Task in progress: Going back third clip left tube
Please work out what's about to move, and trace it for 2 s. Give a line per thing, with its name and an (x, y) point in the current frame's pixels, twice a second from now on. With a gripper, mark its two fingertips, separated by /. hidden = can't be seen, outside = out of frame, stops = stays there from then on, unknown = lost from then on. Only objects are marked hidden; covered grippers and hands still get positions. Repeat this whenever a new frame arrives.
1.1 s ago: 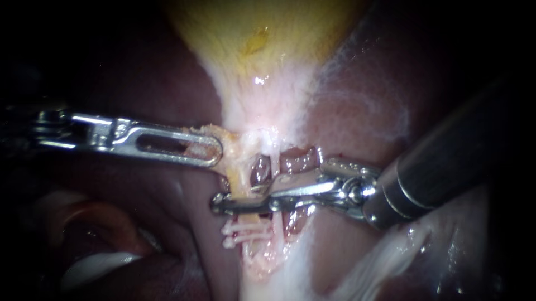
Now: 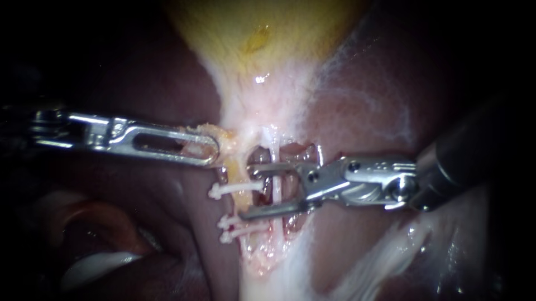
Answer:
white surgical clip: (235, 189) (234, 189) (234, 188) (238, 186) (248, 187)
yellowish tissue tube: (241, 193) (241, 193) (241, 193) (244, 191) (251, 189)
left gripper: (219, 152)/(216, 147) (217, 151)/(215, 146) (216, 151)/(214, 146) (220, 149)/(218, 144) (236, 145)/(233, 140)
right gripper: (250, 169)/(240, 215) (297, 160)/(296, 211) (321, 153)/(322, 205) (327, 146)/(329, 198) (327, 146)/(330, 197)

